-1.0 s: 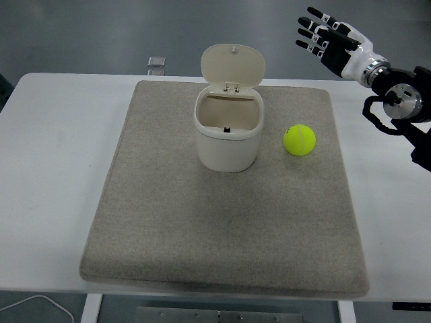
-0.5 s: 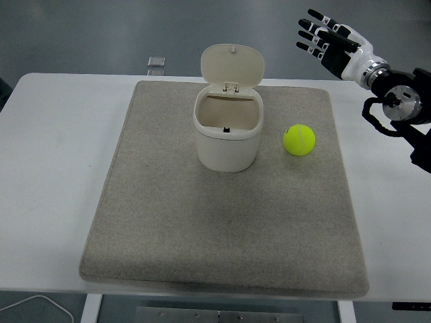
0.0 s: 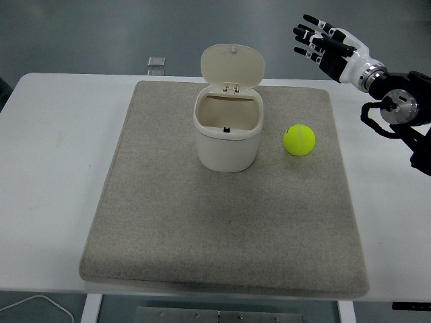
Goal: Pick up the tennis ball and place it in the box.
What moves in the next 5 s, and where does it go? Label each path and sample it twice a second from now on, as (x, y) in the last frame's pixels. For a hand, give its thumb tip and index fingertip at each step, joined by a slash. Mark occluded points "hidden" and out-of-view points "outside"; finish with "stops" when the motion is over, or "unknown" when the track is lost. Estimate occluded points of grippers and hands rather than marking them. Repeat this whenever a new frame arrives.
yellow-green tennis ball: (299, 140) (299, 140) (299, 140) (299, 140) (299, 140) (299, 140) (299, 140) (299, 140) (299, 140) (300, 141) (309, 130)
black and white robot hand: (313, 41)/(304, 17) (310, 45)/(301, 20) (312, 44)/(303, 17) (308, 54)/(299, 24) (301, 78)/(299, 43) (304, 126)/(294, 86) (303, 147)/(290, 107) (298, 155)/(285, 116) (295, 157)/(283, 121) (295, 157)/(284, 129) (304, 145)/(292, 119)

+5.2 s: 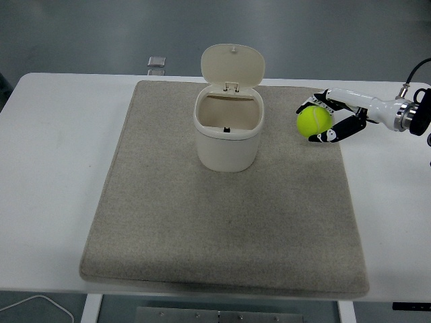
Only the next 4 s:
yellow-green tennis ball: (315, 122) (317, 106) (270, 102) (244, 99) (239, 104) (240, 113) (237, 127) stops
black and white robot hand: (309, 139)/(297, 112) (314, 124)/(297, 96) (270, 123)/(246, 93) (244, 120)/(220, 89) (239, 121)/(215, 88) (240, 125)/(215, 87) (255, 122)/(228, 83) (286, 108)/(265, 73) (303, 95)/(290, 63)

